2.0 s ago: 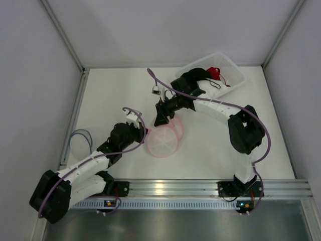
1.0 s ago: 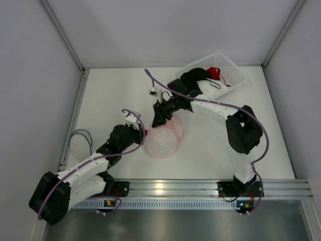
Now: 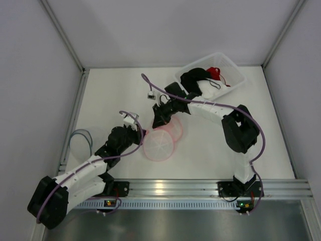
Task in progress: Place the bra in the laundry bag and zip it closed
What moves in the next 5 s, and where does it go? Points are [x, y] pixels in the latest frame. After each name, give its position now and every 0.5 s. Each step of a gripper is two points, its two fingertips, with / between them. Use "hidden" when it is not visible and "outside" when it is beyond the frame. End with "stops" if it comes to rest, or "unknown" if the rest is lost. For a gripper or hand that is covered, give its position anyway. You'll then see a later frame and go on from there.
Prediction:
pink-trimmed mesh laundry bag: [162, 138] [160, 135] [158, 134] [157, 134] [157, 135] [157, 135] [157, 134] [155, 133] [151, 133] [151, 134] [149, 129]
robot's left gripper: [147, 131]/[147, 131] [144, 131]/[144, 131] [138, 132]/[138, 132] [138, 132]/[138, 132] [139, 131]/[139, 131] [139, 130]/[139, 130] [140, 130]/[140, 130] [136, 128]/[136, 128] [136, 125]/[136, 125] [137, 128]/[137, 128] [133, 117]/[133, 117]
robot's right gripper: [152, 128]/[152, 128] [150, 121]/[150, 121] [158, 109]/[158, 109] [149, 119]/[152, 114] [145, 124]/[147, 115] [146, 129]/[147, 123] [144, 125]/[144, 124] [144, 120]/[144, 120] [142, 118]/[143, 117] [141, 117]/[146, 113] [147, 110]/[153, 106]

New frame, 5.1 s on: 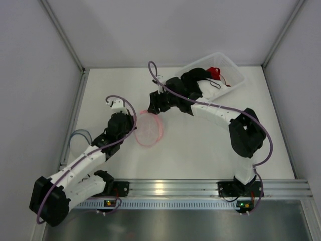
pink-trimmed mesh laundry bag: [149, 128] [149, 126] [149, 123] [151, 119] [152, 119] [152, 120] [152, 119] [152, 118] [151, 120] stops
robot's left gripper: [133, 117]/[133, 117] [132, 115]/[132, 115] [133, 113]/[133, 113] [138, 104]/[138, 104] [133, 101]/[147, 98] [128, 124]/[142, 120] [137, 127]/[144, 125] [142, 121]/[142, 121] [139, 128]/[139, 128] stops
robot's right gripper: [149, 111]/[155, 107] [161, 120]/[167, 118] [159, 121]/[162, 120] [162, 122]/[162, 122] [168, 126]/[168, 126] [166, 124]/[166, 124] [165, 124]/[165, 124] [164, 123]/[167, 123] [154, 94]/[161, 93] [149, 105]/[154, 104] [150, 108]/[154, 107]

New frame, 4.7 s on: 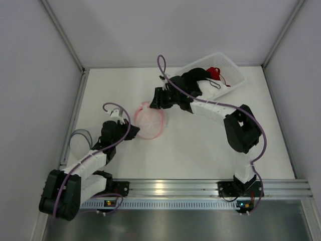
pink-trimmed mesh laundry bag: [150, 121] [150, 121] [150, 121] [150, 121] [149, 121] [150, 121] [150, 120] [152, 121] [158, 120] [159, 120] [157, 116]
robot's left gripper: [139, 129]/[139, 129] [139, 129]/[139, 129] [139, 129]/[139, 129] [138, 129]/[138, 129] [126, 117]/[138, 115] [135, 105]/[147, 108] [145, 104]/[145, 104] [139, 106]/[139, 106] [124, 109]/[139, 108] [143, 97]/[155, 104] [161, 106]/[161, 106]
robot's right gripper: [150, 107]/[155, 106] [149, 109]/[153, 108] [148, 108]/[150, 107] [149, 107]/[149, 107] [152, 108]/[152, 108] [151, 107]/[151, 107] [152, 106]/[152, 106] [161, 103]/[161, 103] [166, 106]/[166, 106] [165, 104]/[165, 104] [164, 104]/[164, 104]

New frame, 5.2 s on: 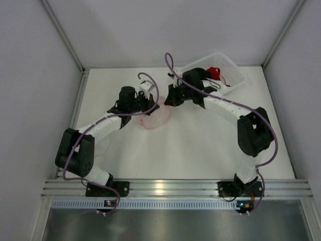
pink-trimmed mesh laundry bag: [155, 113] [153, 120] [161, 119] [163, 117] [163, 116] [164, 115] [170, 118] [170, 115] [164, 114] [162, 121] [143, 99]
robot's left gripper: [159, 106]/[159, 106] [148, 109]/[148, 109] [144, 97]/[155, 104] [163, 96]/[170, 104] [170, 107]/[170, 107] [154, 108]/[162, 114] [164, 93]/[172, 102] [178, 110]/[178, 111] [164, 114]/[164, 114] [154, 115]/[154, 115] [141, 85]/[141, 85]
robot's right gripper: [165, 103]/[165, 103] [171, 107]/[171, 107] [174, 105]/[174, 105] [173, 98]/[173, 98] [175, 101]/[175, 101] [181, 107]/[181, 107] [180, 107]/[180, 107] [181, 106]/[181, 106] [186, 108]/[186, 108] [183, 112]/[183, 112] [183, 101]/[197, 99]

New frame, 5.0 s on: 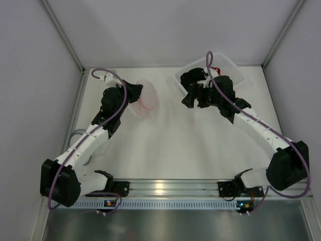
pink-trimmed mesh laundry bag: [143, 99] [146, 90] [146, 95] [148, 96] [146, 96] [118, 100] [114, 73] [110, 83] stops
grey-trimmed white mesh laundry bag: [89, 144] [89, 144] [89, 144] [89, 144] [89, 144] [89, 144] [89, 144] [89, 144] [89, 144] [91, 143] [112, 137]
robot's left gripper: [141, 85]/[141, 85] [142, 75]/[142, 75] [140, 80]/[140, 80] [141, 81]/[141, 81] [140, 84]/[140, 84] [115, 82]/[115, 82] [106, 60]/[106, 60] [102, 84]/[107, 75] [77, 94]/[87, 79] [81, 137]/[92, 124] [107, 118]/[107, 118]
robot's right gripper: [183, 101]/[197, 99] [172, 97]/[183, 101] [163, 89]/[169, 94] [156, 89]/[161, 94] [159, 91]/[159, 91] [160, 76]/[168, 77] [178, 80]/[191, 81] [181, 80]/[196, 79] [184, 83]/[198, 82] [187, 96]/[201, 96] [195, 95]/[209, 97]

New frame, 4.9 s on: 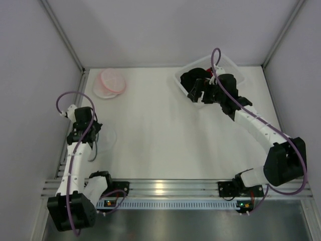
grey-trimmed white mesh laundry bag: [96, 140] [157, 128] [162, 132] [168, 138] [170, 140] [168, 138] [173, 138] [181, 138] [183, 136] [181, 130] [173, 123]
robot's left gripper: [96, 126]/[96, 126] [158, 117]/[158, 117] [170, 122]/[170, 122] [183, 132]/[183, 132] [159, 111]/[176, 115] [146, 122]/[162, 123] [153, 124]/[168, 128] [164, 125]/[177, 129] [174, 131]/[181, 132] [174, 124]/[174, 124] [163, 112]/[163, 112]
robot's right gripper: [189, 95]/[203, 95] [210, 91]/[224, 96] [207, 86]/[221, 91] [207, 89]/[220, 95] [205, 102]/[219, 106] [175, 131]/[189, 130] [190, 133]/[190, 133] [194, 124]/[194, 124] [196, 127]/[196, 127] [200, 126]/[200, 126] [193, 109]/[193, 109]

